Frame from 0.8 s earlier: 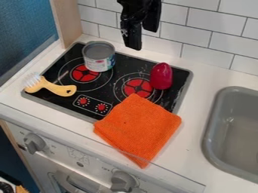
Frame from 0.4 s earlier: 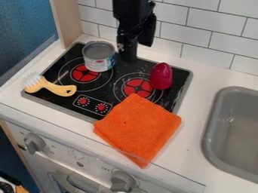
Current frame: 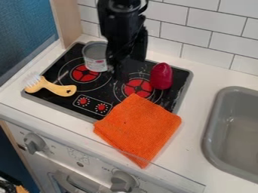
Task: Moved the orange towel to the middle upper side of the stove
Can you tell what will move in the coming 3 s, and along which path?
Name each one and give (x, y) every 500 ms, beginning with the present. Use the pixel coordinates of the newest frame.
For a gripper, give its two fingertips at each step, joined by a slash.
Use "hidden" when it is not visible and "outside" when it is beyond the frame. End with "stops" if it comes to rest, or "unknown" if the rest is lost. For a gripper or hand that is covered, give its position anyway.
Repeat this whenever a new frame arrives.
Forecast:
orange towel: (138, 129) (138, 129) (135, 123) (129, 108) (124, 93) (120, 76) (117, 70)
tin can: (99, 56) (99, 56) (99, 56) (99, 56) (99, 56) (93, 52) (89, 49)
red toy vegetable: (161, 76) (161, 76) (162, 75) (162, 73) (163, 71) (165, 64) (166, 63)
black robot gripper: (122, 80)/(139, 61) (125, 116)/(144, 96) (126, 132)/(144, 111) (121, 115)/(136, 96) (117, 98)/(129, 81) (114, 82)/(125, 66) (111, 75)/(121, 60)

